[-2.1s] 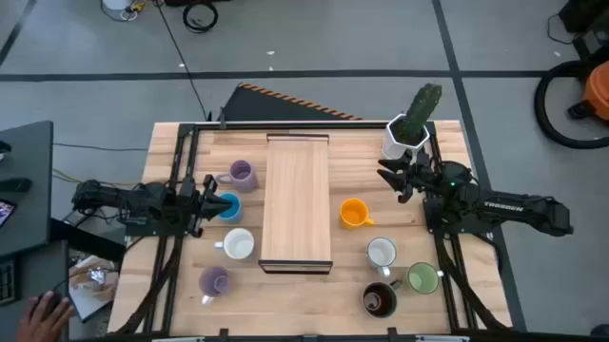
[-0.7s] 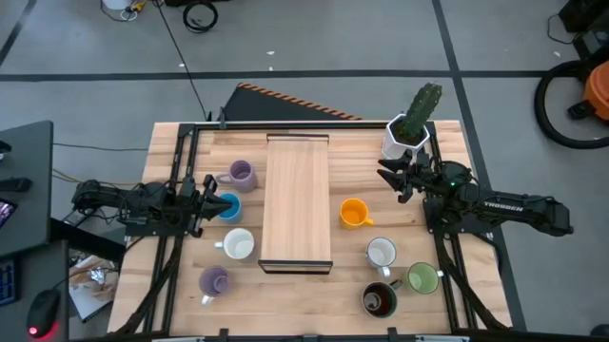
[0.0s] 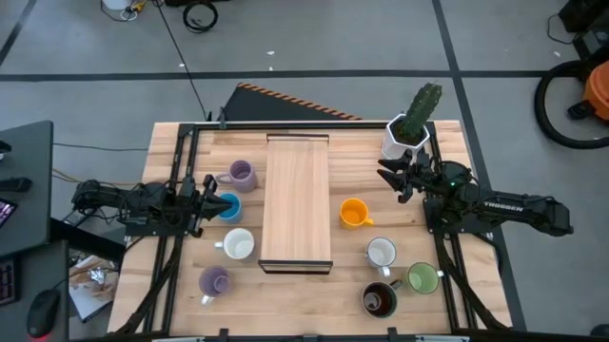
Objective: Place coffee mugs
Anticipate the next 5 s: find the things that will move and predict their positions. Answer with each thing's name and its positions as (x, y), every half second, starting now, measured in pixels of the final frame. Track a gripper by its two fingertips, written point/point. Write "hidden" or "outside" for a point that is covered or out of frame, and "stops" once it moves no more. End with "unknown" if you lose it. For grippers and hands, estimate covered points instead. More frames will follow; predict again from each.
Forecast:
robot's left gripper: (233, 205)/(232, 206) (230, 199)/(230, 200) (225, 192)/(225, 194) (227, 189)/(227, 190) (236, 192)/(236, 192) (231, 179)/(232, 180) (240, 179)/(241, 181) stops
robot's right gripper: (377, 169)/(378, 160) (378, 165)/(380, 157) (378, 170)/(378, 161) (372, 170)/(373, 160) (361, 175)/(363, 165) (364, 182)/(366, 171) (365, 202)/(368, 191) (368, 218)/(371, 208) (370, 228)/(374, 219) (366, 224)/(369, 216) (364, 214)/(364, 211)

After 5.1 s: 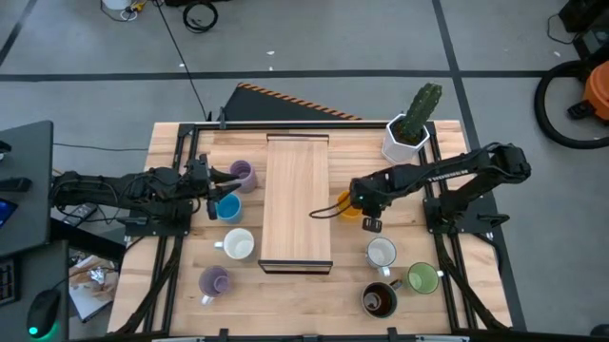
yellow mug: (352, 204) (354, 189) (352, 167) (339, 150) (324, 144) (319, 144) stops
robot's right gripper: (364, 212)/(364, 209) (366, 196)/(367, 193) (366, 170)/(366, 167) (351, 155)/(351, 151) (334, 153)/(333, 149) (331, 149)/(331, 146) (330, 147)/(329, 144) (329, 150)/(329, 147) (331, 149)/(331, 145) (330, 151)/(331, 141) (335, 148)/(336, 131)

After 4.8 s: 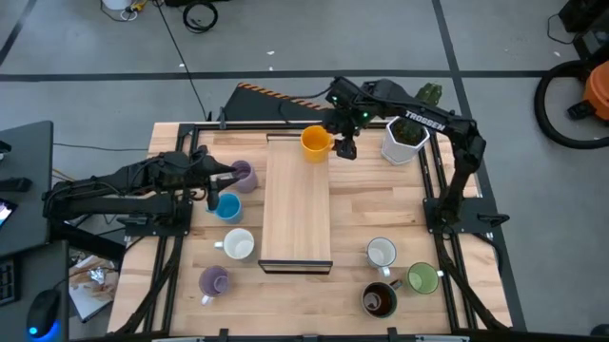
lavender ribbed mug: (241, 177) (241, 177) (241, 177) (241, 177) (241, 177) (241, 177) (241, 177) (242, 172) (244, 160) (243, 150) (265, 153)
robot's left gripper: (237, 170)/(239, 179) (237, 170)/(239, 178) (234, 164)/(237, 171) (223, 164)/(227, 174) (225, 169)/(228, 178) (227, 174)/(229, 182) (227, 175)/(228, 179) (230, 171)/(230, 173) (230, 158)/(231, 161) (230, 150)/(230, 152) (252, 149)/(252, 151)
robot's right gripper: (333, 151)/(333, 136) (348, 138)/(351, 119) (358, 152)/(363, 132) (350, 177)/(353, 157) (350, 190)/(350, 169) (348, 192)/(348, 171) (346, 193)/(346, 172) (348, 192)/(349, 172) (354, 195)/(355, 176) stops

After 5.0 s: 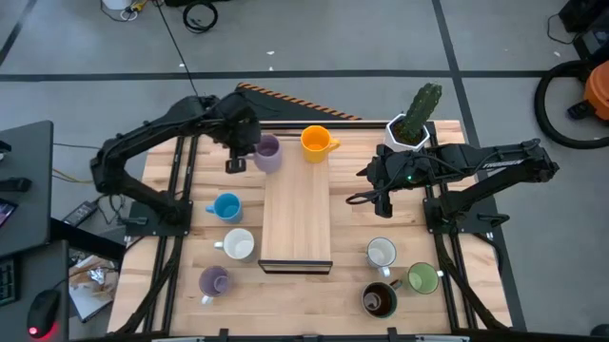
lavender ribbed mug: (265, 153) (278, 149) (280, 145) stops
robot's left gripper: (252, 149)/(252, 151) (264, 144)/(264, 147) (267, 140)/(267, 144) (268, 136)/(268, 142) (267, 133)/(267, 144) (270, 134)/(271, 146) (255, 149)/(257, 160) (225, 188)/(228, 198) (215, 203)/(219, 214) (210, 196)/(213, 204) (209, 198)/(212, 206)
robot's right gripper: (356, 195)/(356, 176) (355, 195)/(356, 177) (355, 195)/(356, 177) (354, 195)/(355, 176) (354, 195)/(355, 176) (353, 198)/(354, 180) (348, 199)/(349, 180) (347, 199)/(348, 181) (341, 208)/(340, 190) stops

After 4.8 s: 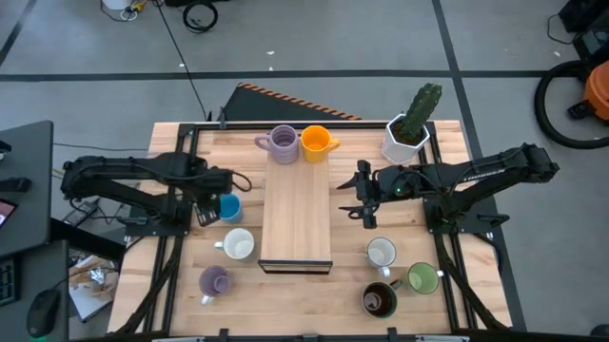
blue mug: (226, 208) (226, 208) (226, 208) (226, 208) (228, 208) (230, 208) (231, 208) (234, 208) (235, 205) (237, 199) (247, 188)
robot's left gripper: (207, 198)/(210, 206) (213, 194)/(216, 202) (221, 189)/(223, 197) (212, 198)/(214, 206) (208, 205)/(210, 212) (209, 206)/(212, 213) (216, 209)/(219, 216) (222, 215)/(223, 219) (223, 214)/(223, 216) (221, 204)/(222, 206) (224, 179)/(224, 181)

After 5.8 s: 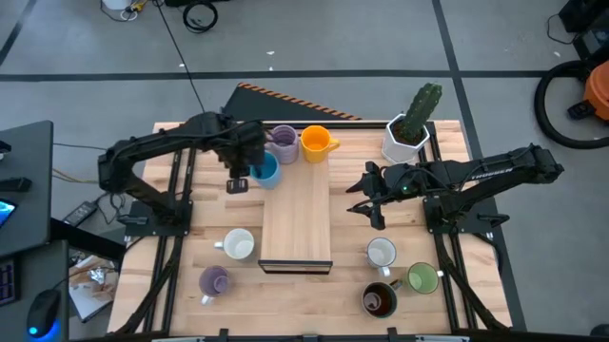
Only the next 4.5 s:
blue mug: (264, 169) (272, 170) (277, 169) stops
robot's left gripper: (248, 172)/(248, 174) (257, 172)/(256, 174) (261, 169)/(261, 173) (264, 168)/(264, 172) (265, 168)/(265, 172) (264, 165)/(264, 174) (255, 159)/(256, 171) (253, 166)/(255, 178) (257, 180)/(259, 191) (254, 190)/(255, 202)
robot's right gripper: (347, 210)/(346, 193) (347, 210)/(346, 193) (347, 210)/(346, 193) (347, 210)/(346, 193) (347, 210)/(346, 193) (347, 210)/(346, 193) (347, 210)/(346, 192) (354, 207)/(356, 191) (355, 218)/(360, 201) (353, 241)/(358, 225)

